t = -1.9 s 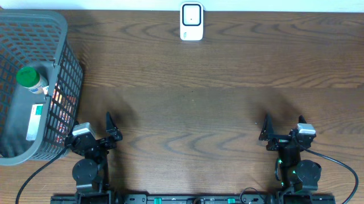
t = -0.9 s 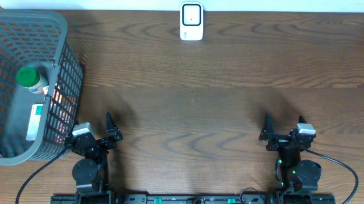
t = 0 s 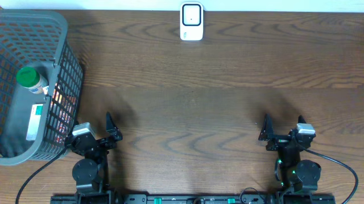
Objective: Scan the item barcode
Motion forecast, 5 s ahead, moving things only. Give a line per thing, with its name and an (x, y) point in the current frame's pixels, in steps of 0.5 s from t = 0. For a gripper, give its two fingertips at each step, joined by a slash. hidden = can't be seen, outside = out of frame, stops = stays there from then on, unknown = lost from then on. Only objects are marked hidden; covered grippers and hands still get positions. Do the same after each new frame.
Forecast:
robot's left gripper: (78, 121)/(108, 113) (78, 121)/(108, 113) (82, 120)/(112, 113) (103, 118)/(130, 118) (100, 94)/(131, 98) (41, 49)/(77, 42) outside/(13, 44) (8, 85)/(32, 68) (19, 83)/(41, 66) (25, 83)/(41, 70) (26, 84)/(40, 72)

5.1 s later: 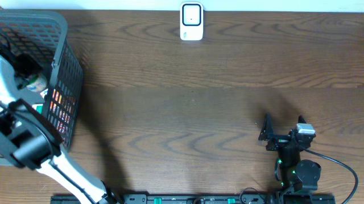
white jar with green lid: (32, 78) (76, 63) (120, 48) (169, 66) (219, 92) (224, 99) stops
robot's left gripper: (21, 81)/(36, 69) outside (94, 38)/(117, 33) (177, 67)/(196, 70) (219, 88)/(237, 93) (225, 97)/(242, 103) (210, 89)/(236, 97) (49, 37)/(90, 20) outside/(7, 78) (8, 118)/(30, 95) (26, 129)/(54, 116)

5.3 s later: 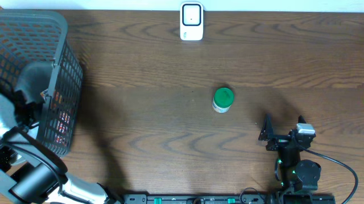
white and green box: (35, 122) (35, 122) (35, 122) (35, 121) hidden (63, 69) (135, 88) (175, 103) (180, 105) stops
robot's left gripper: (20, 133)/(48, 119) (27, 129)/(54, 121) (32, 124)/(47, 119) (36, 126)/(48, 121) (5, 110)/(20, 102) (25, 70)/(41, 65) (142, 89)/(153, 90) (176, 105)/(187, 107) (162, 94)/(189, 97) outside/(39, 33) (7, 93)/(32, 71)

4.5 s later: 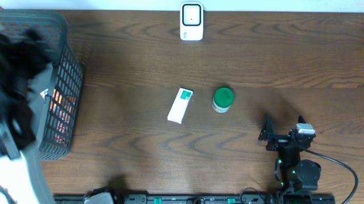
white and green box: (180, 105) (180, 105) (180, 105) (180, 105) (180, 105) (180, 105) (180, 105) (182, 106) (185, 106) (188, 106) (190, 107)
small orange tissue pack: (51, 99) (51, 99) (51, 99) (51, 99) (45, 98) (71, 91) (119, 81) (145, 81) (158, 89) (170, 98) (175, 101)
robot's left gripper: outside/(30, 36) (10, 93)/(35, 72) (42, 106)/(63, 90) (49, 102)/(69, 88) (47, 109)/(61, 100) (8, 84)/(25, 71) (95, 74)/(113, 70) (155, 97)/(172, 98) (151, 102)/(166, 102) (164, 99)/(179, 98) (167, 104)/(191, 103)

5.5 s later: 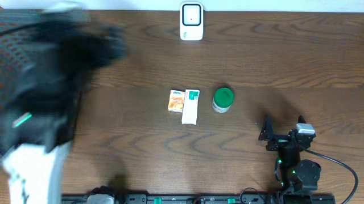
long red snack packet: hidden hidden (63, 119) (64, 120) (66, 121) (64, 121) (63, 121) (58, 106) (52, 90) (47, 75) (105, 77)
robot's left gripper: (71, 42)/(106, 27) outside/(6, 82) (16, 125)/(45, 109) (37, 134)/(63, 120) (49, 131)/(74, 119) (51, 126)/(66, 120) (55, 125)/(62, 122) (35, 108)/(43, 104) outside (47, 74)/(56, 72) (134, 76)/(140, 76)
robot's right gripper: (268, 114)/(298, 116) (268, 114)/(298, 116) (268, 114)/(298, 116) (268, 114)/(298, 116) (268, 114)/(298, 116) (268, 114)/(298, 116) (268, 114)/(298, 116) (267, 112)/(298, 113) (258, 117)/(287, 114) (251, 119)/(277, 111) (248, 121)/(269, 116)

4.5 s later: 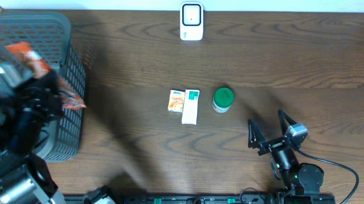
long red snack packet: (47, 75) (105, 77) (163, 79) (166, 79) (169, 78) (190, 72) (200, 73) (204, 81) (207, 90) stops
robot's left gripper: (47, 74)/(56, 72) (134, 76)/(140, 76) (165, 73)/(168, 74) (171, 75)/(173, 73) (171, 73)/(173, 70) (194, 63)/(196, 61) (203, 67)/(206, 63) (203, 76)/(207, 74) (210, 83)/(214, 81) (212, 85)/(215, 85) (212, 86)/(215, 85)
robot's right gripper: (251, 119)/(277, 111) (248, 121)/(269, 116) (236, 133)/(244, 129) (232, 141)/(233, 140) (241, 127)/(234, 138) (232, 127)/(235, 140) (229, 121)/(233, 133) (219, 127)/(224, 127) (217, 117)/(219, 117) (239, 104)/(237, 106) (240, 88)/(236, 92)

